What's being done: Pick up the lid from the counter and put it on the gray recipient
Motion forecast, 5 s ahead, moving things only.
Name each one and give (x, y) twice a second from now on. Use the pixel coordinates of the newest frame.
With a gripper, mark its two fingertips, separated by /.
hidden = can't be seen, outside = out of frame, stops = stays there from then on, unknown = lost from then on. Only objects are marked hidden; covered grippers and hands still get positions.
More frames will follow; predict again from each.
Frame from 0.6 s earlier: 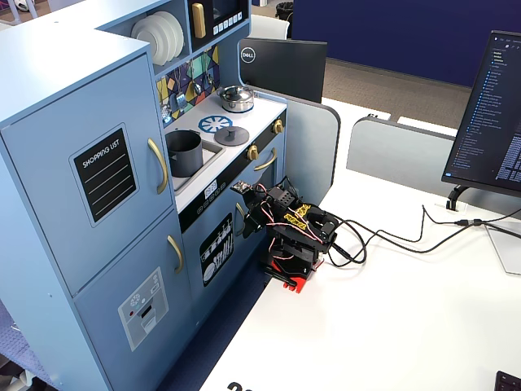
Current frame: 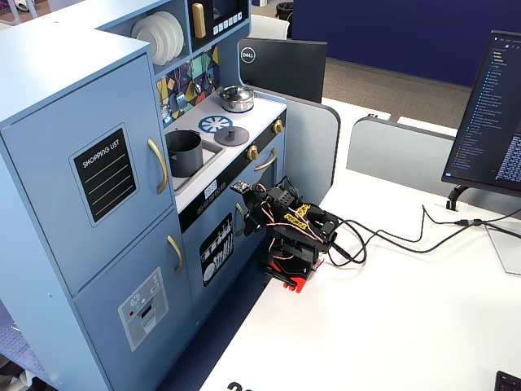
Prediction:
gray round lid: (232, 136) (232, 136) (232, 136) (232, 136) (232, 136) (232, 135) (233, 132) (228, 123) (214, 126) (199, 131) (184, 137)
black robot gripper: (243, 238)/(237, 235) (238, 196)/(241, 193) (232, 154)/(246, 151) (226, 137)/(246, 133) (222, 135)/(242, 130) (223, 133)/(238, 129) (227, 130)/(234, 128) (224, 120)/(229, 119) (210, 123)/(214, 121) (194, 130)/(198, 126) (178, 136)/(181, 131)

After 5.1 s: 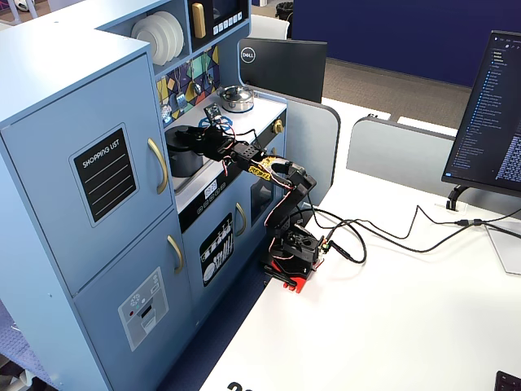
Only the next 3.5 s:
black robot gripper: (175, 138)/(177, 132) (173, 141)/(177, 133) (171, 144)/(177, 135) (189, 161)/(193, 150) (226, 201)/(225, 195) (240, 236)/(236, 232) (243, 240)/(236, 235) (243, 241)/(236, 235)

